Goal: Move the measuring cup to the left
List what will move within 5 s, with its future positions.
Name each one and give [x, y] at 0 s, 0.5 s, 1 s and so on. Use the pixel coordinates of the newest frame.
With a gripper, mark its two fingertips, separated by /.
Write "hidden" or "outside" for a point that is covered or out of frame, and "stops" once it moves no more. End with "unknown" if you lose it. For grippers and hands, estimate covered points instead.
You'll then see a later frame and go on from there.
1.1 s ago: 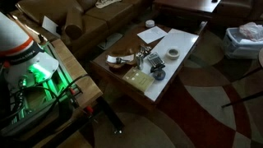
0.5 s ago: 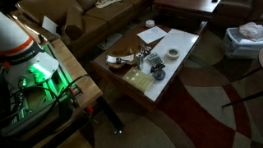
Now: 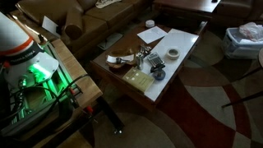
gripper: outside outside [98, 11]/[92, 3] [102, 18]/[97, 10] [99, 42]/[95, 32] [102, 44]/[97, 34] [110, 54]/[108, 46] [111, 58]/[109, 50] [114, 60]/[113, 53] [114, 63]/[114, 56] [118, 65]/[118, 59]

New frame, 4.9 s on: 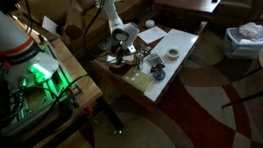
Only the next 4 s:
metal measuring cup: [121, 61] [121, 61] [121, 59] [120, 51] [118, 45] [118, 42] [117, 39] [116, 40] [115, 44]
gripper: [117, 65]/[117, 59] [119, 65]/[119, 62] [119, 61]/[119, 61] [118, 53]/[118, 52] [117, 48]/[117, 48] [119, 45]/[119, 44] [115, 42]/[115, 41] [116, 42]/[115, 42] [115, 47]/[115, 46]

